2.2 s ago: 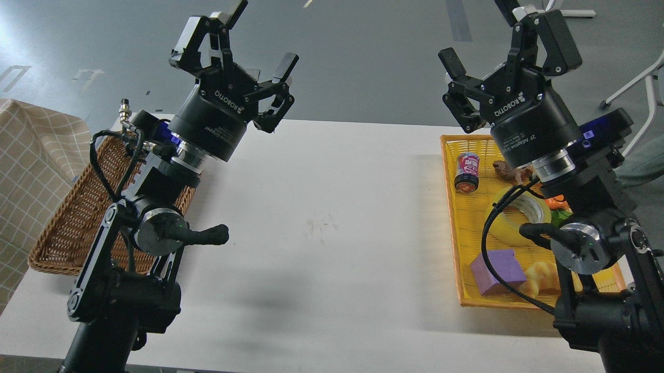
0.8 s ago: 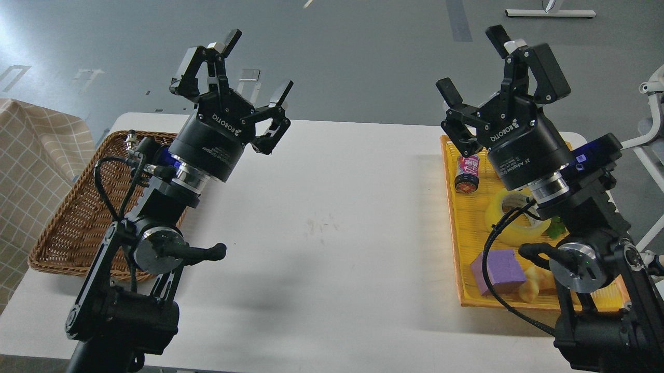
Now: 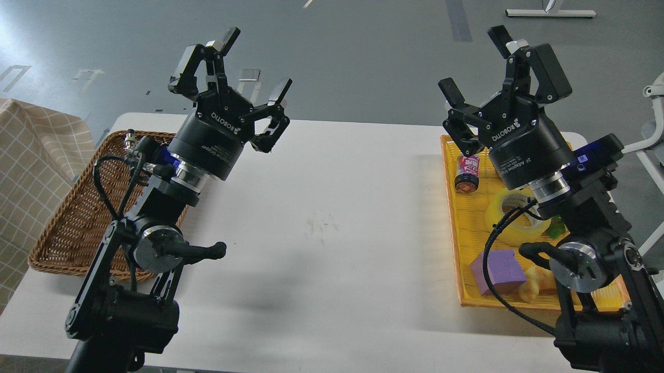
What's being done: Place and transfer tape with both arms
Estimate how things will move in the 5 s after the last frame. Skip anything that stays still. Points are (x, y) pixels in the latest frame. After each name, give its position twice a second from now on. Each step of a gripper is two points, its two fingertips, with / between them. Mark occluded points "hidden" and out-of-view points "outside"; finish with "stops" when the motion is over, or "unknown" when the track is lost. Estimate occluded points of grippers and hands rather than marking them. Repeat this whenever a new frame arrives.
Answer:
robot's left gripper: (233, 31)/(282, 76) (225, 30)/(275, 74) (202, 24)/(255, 67) (183, 15)/(238, 57) (187, 9)/(244, 53) (187, 9)/(244, 53) (187, 15)/(243, 58) (188, 23)/(243, 66) (188, 31)/(242, 72) (188, 35)/(242, 76) (187, 42)/(240, 82)
robot's right gripper: (493, 28)/(446, 77) (501, 22)/(453, 71) (541, 2)/(495, 50) outside outside outside outside (566, 141)/(607, 155) (538, 180)/(574, 191) (516, 204)/(545, 210) (531, 206)/(557, 212)

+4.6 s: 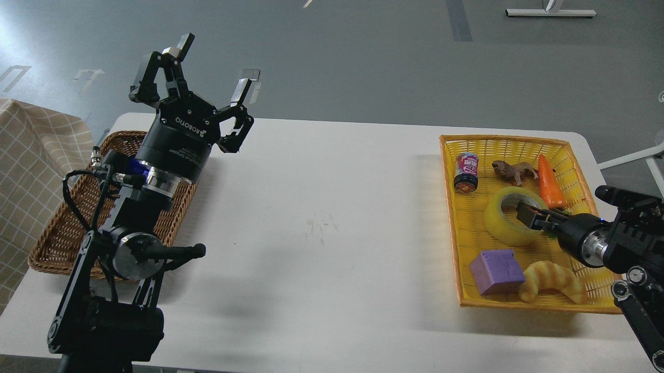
yellow tape roll: (517, 216) (516, 216) (516, 216) (517, 218) (526, 222) (522, 206) (459, 200) (380, 198) (322, 207) (327, 225) (333, 229)
robot's left gripper: (188, 37)/(241, 78) (188, 45)/(240, 84) (186, 46)/(238, 85) (180, 48)/(233, 87) (178, 49)/(231, 88) (178, 54)/(231, 92) (179, 55)/(231, 93) (177, 55)/(230, 92) (173, 55)/(227, 92) (171, 51)/(226, 89) (169, 50)/(224, 87)
robot's right gripper: (518, 205)/(547, 211) (533, 206)/(555, 212) (531, 211)/(550, 215) (530, 215)/(543, 218) (539, 216)/(551, 219) (539, 202)/(550, 205) (526, 111)/(538, 113) (383, 133)/(394, 130) (333, 199)/(343, 194) (337, 211)/(350, 204) (328, 208)/(364, 192)

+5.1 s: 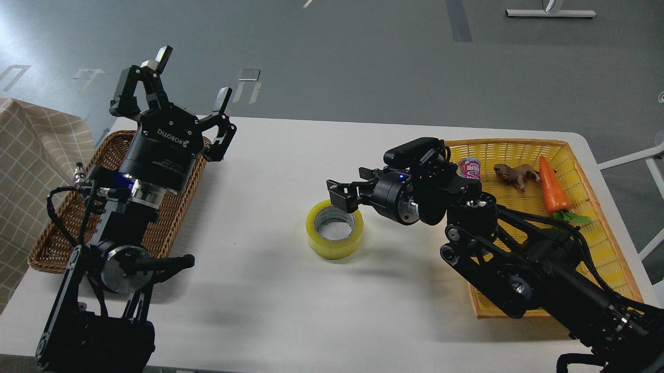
robot's left gripper: (165, 49)/(221, 87) (160, 49)/(217, 86) (154, 51)/(211, 87) (118, 2)/(189, 43) (232, 26)/(220, 53) (293, 145)/(254, 136) (318, 184)/(281, 168) (355, 206)/(318, 190) (342, 207)/(307, 193) (339, 206)/(320, 199) (334, 211)/(317, 204)
robot's right gripper: (326, 182)/(364, 168) (429, 35)/(455, 57) outside/(617, 3) outside/(581, 40) outside/(561, 42) outside/(559, 8) outside outside outside/(567, 5) outside/(571, 17) outside/(571, 20)

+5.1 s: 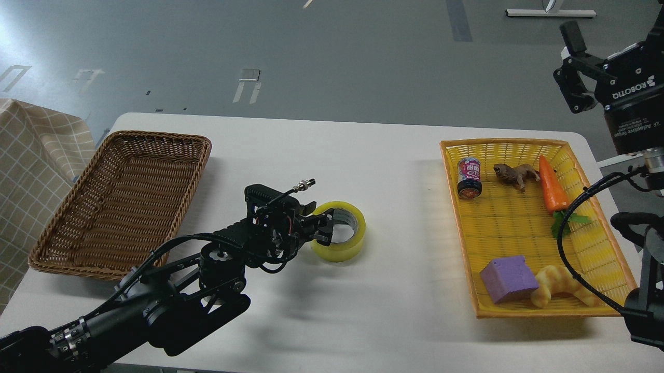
yellow tape roll: (337, 231) (337, 230) (335, 217) (306, 158) (196, 102) (119, 129) (110, 172) (126, 201) stops
robot's left gripper: (334, 212)/(316, 205) (324, 212)/(321, 210) (327, 204)/(324, 203) (291, 139)/(288, 138) (179, 82)/(174, 79) (101, 109)/(94, 106) (95, 156)/(84, 152) (126, 191)/(87, 177) (118, 149)/(75, 149) (137, 20)/(133, 56) outside/(211, 41)
robot's right gripper: outside/(571, 20) outside/(572, 22) outside/(571, 27) outside/(569, 29) outside/(561, 36) outside/(538, 48) (602, 14)/(536, 60) (601, 28)/(537, 73) (590, 43)/(530, 86) (573, 21)/(517, 68) outside/(505, 41)

